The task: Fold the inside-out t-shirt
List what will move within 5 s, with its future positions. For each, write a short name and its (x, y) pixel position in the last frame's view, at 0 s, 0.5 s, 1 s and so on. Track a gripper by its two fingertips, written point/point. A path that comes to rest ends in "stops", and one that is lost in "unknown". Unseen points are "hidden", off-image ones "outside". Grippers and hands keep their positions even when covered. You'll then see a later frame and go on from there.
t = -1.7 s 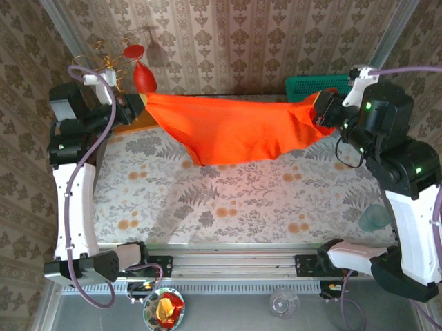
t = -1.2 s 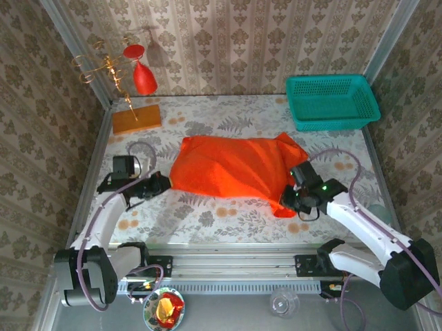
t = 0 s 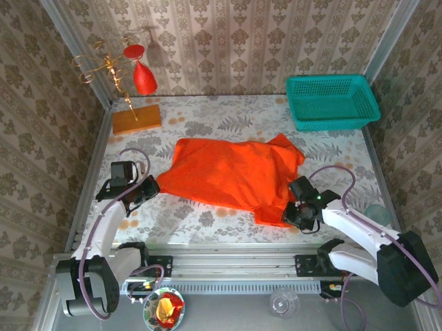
orange t-shirt: (235, 176) (235, 176) (235, 177) (234, 172) (234, 165) (233, 157) (233, 140) (230, 142) (228, 147) (230, 149) (231, 152)
robot's left gripper: (157, 188)/(158, 188) (158, 188)/(158, 188) (157, 188)/(158, 188) (157, 186)/(158, 186) (157, 184)/(157, 184) (157, 153)/(157, 153) (125, 91)/(125, 91) (117, 74)/(118, 74) (120, 87)/(121, 87) (101, 91)/(101, 91) (124, 79)/(124, 79)
robot's right gripper: (285, 220)/(291, 223) (284, 224)/(293, 227) (282, 227)/(291, 229) (280, 223)/(292, 225) (283, 221)/(284, 221) (313, 135)/(314, 135) (307, 124)/(307, 124) (351, 101)/(352, 101) (355, 98)/(356, 98) (383, 104)/(384, 104) (336, 79)/(336, 79)

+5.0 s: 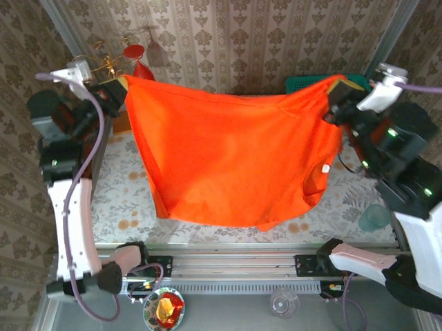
orange t-shirt: (231, 152) (229, 95) (225, 63) (220, 129) (222, 155) (224, 167) (224, 170) stops
robot's left gripper: (123, 79)/(124, 79) (134, 38)/(135, 38) (138, 49)/(138, 49) (160, 171)/(160, 171) (152, 196)/(153, 196) (142, 208)/(150, 200) (161, 198)/(170, 193) (155, 206)/(164, 200) (210, 201)/(218, 202) (258, 204)/(263, 206) (260, 190)/(265, 191)
robot's right gripper: (337, 80)/(337, 80) (311, 18)/(311, 18) (302, 28)/(302, 28) (279, 166)/(279, 166) (281, 202)/(281, 202) (288, 211)/(295, 215) (273, 199)/(287, 205) (276, 210)/(294, 217) (288, 227)/(298, 231) (289, 228)/(292, 229) (288, 230)/(289, 230)

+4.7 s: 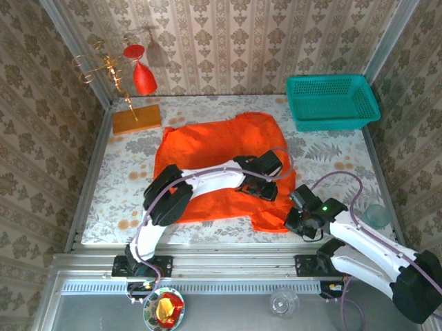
orange t-shirt: (223, 172) (223, 172) (223, 172) (225, 175) (231, 179) (231, 179) (231, 179) (231, 179) (231, 180) (231, 178) (227, 175)
robot's left gripper: (267, 195)/(272, 197) (257, 188)/(262, 190) (258, 182)/(264, 184) (185, 193)/(192, 192) (173, 211)/(179, 209) (174, 154)/(182, 154) (175, 130)/(183, 133) (173, 127)/(180, 131) (173, 131)/(174, 131) (173, 124)/(174, 124) (157, 123)/(157, 123)
robot's right gripper: (290, 227)/(290, 228) (288, 235)/(289, 235) (284, 211)/(294, 217) (265, 194)/(279, 201) (274, 206)/(289, 214) (261, 162)/(275, 166) (258, 133)/(271, 134) (256, 122)/(269, 123) (262, 130)/(264, 130) (266, 126)/(267, 126) (269, 124)/(270, 124)

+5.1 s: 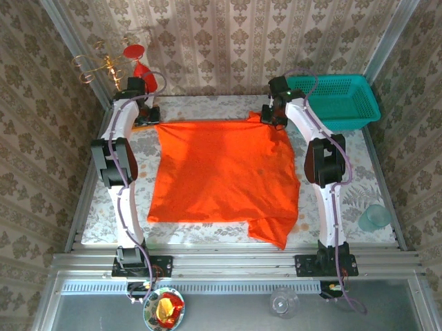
orange t-shirt: (227, 174) (228, 175) (227, 176) (223, 176) (220, 179) (218, 181) (217, 183) (217, 182) (218, 180) (220, 178) (221, 176)
robot's left gripper: (154, 123)/(156, 123) (160, 133)/(169, 132) (172, 178)/(178, 177) (167, 178)/(173, 176) (166, 177)/(173, 176) (165, 171)/(172, 169) (166, 177)/(174, 175) (181, 168)/(189, 167) (170, 173)/(178, 171) (165, 176)/(173, 174) (160, 184)/(168, 181)
robot's right gripper: (268, 122)/(268, 122) (259, 114)/(271, 116) (263, 118)/(274, 120) (269, 121)/(276, 122) (271, 117)/(271, 117) (241, 164)/(249, 162) (235, 173)/(247, 171) (240, 163)/(242, 163) (256, 106)/(257, 106) (262, 109)/(277, 108) (234, 122)/(246, 127)

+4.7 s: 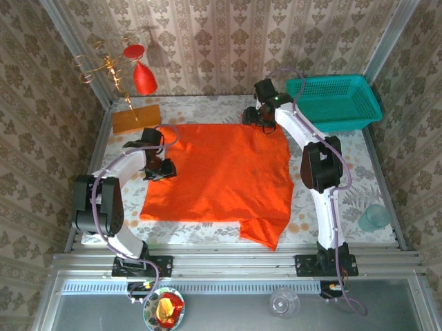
robot's left gripper: (165, 177)/(173, 175) (159, 188)/(166, 186) (152, 186)/(160, 183) (156, 195)/(164, 192) (158, 201)/(165, 197) (161, 174)/(167, 170) (172, 131)/(178, 128) (170, 136)/(175, 135) (166, 133)/(173, 131) (166, 159)/(174, 156) (165, 186)/(172, 183)
robot's right gripper: (248, 121)/(262, 123) (234, 120)/(245, 126) (244, 119)/(257, 126) (252, 128)/(265, 135) (266, 129)/(280, 137) (262, 130)/(276, 137) (256, 150)/(271, 156) (265, 154)/(279, 161) (267, 152)/(282, 159) (276, 199)/(290, 203) (285, 242)/(295, 245)

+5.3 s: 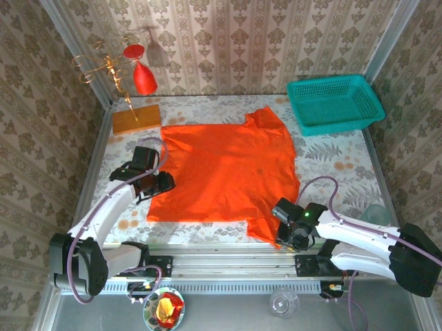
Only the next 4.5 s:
orange t-shirt: (228, 174) (228, 174) (228, 173) (228, 172) (228, 172) (229, 172) (232, 170) (231, 162) (231, 159) (230, 158)
robot's left gripper: (164, 187)/(171, 184) (162, 191)/(169, 188) (150, 212)/(161, 206) (146, 221)/(155, 216) (147, 223)/(152, 219) (151, 220)/(152, 219) (154, 211)/(154, 211) (155, 187)/(156, 186) (157, 175)/(158, 175) (154, 172)/(160, 170)
robot's right gripper: (280, 243)/(288, 247) (282, 243)/(284, 244) (283, 232)/(284, 232) (287, 225)/(287, 225) (288, 223)/(289, 223) (292, 223)/(293, 223) (298, 218)/(298, 218) (294, 182)/(294, 183) (290, 167)/(290, 167) (286, 159)/(290, 162)

